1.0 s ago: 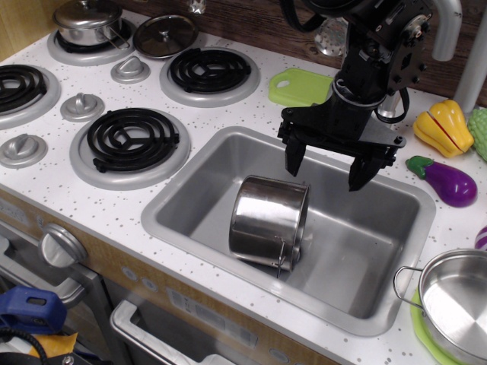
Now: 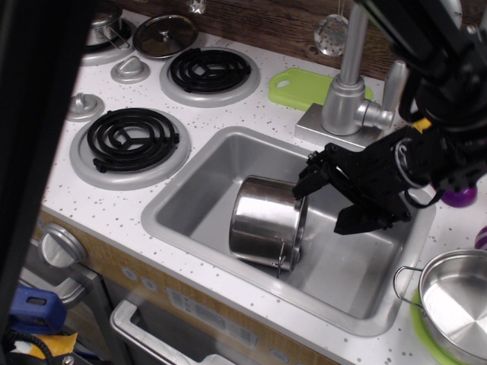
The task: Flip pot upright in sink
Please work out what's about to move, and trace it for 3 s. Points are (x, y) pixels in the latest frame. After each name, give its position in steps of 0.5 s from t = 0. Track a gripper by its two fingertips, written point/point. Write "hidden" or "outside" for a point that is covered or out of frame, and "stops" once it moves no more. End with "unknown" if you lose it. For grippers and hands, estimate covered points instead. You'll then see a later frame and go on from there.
tall steel pot: (269, 223) (269, 223) (269, 223) (257, 218) (284, 227) (290, 226) (297, 225)
black robot gripper: (295, 195)/(336, 230) (277, 190)/(314, 227) (253, 202)/(285, 239) (232, 193)/(258, 215) (241, 205)/(257, 214) (248, 206)/(263, 215) (256, 208)/(269, 217)

